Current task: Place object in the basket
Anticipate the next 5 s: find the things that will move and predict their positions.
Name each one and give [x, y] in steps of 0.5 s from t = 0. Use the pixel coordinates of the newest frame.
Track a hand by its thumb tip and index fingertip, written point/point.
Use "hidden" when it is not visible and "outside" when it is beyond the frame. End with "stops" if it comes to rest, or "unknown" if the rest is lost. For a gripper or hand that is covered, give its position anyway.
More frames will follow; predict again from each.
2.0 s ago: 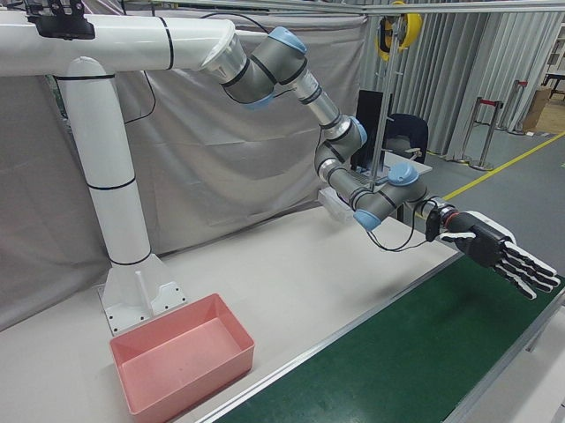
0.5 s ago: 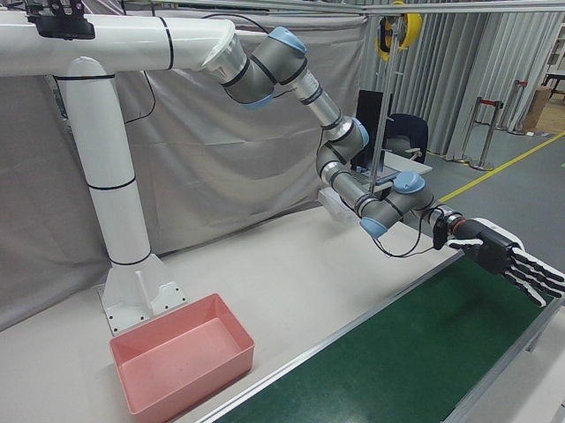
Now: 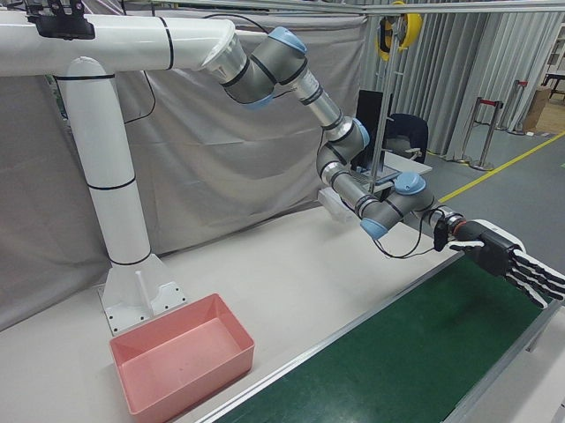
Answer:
yellow-capped drink bottle: hidden hidden [230, 418] [245, 414] [259, 411] [272, 407] [284, 403] [295, 399] [306, 395] [316, 391] [326, 387]
five-fingered robot hand: [448, 244]/[545, 308] [449, 245]/[544, 308] [445, 247]/[540, 312] [427, 255]/[521, 328] [409, 263]/[503, 344] [394, 279]/[489, 363] [380, 293]/[475, 380] [368, 296]/[466, 383] [356, 299]/[457, 387] [344, 304]/[445, 392] [333, 310]/[431, 402]

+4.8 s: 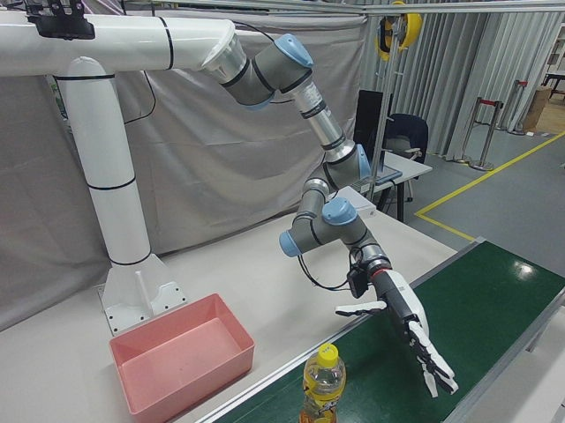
yellow-capped drink bottle: [323, 389] [332, 385] [340, 380] [348, 375] [355, 367] [355, 349] [355, 331] [306, 322] [252, 313] [199, 305] [160, 305]
five-fingered robot hand: [335, 309]/[435, 397] [328, 313]/[421, 411] [322, 316]/[410, 421] [321, 318]/[409, 421] [321, 320]/[404, 417] [326, 323]/[379, 386] [331, 327]/[354, 356] [287, 316]/[297, 344] [237, 303]/[236, 335] [188, 292]/[177, 329] [149, 290]/[131, 346]

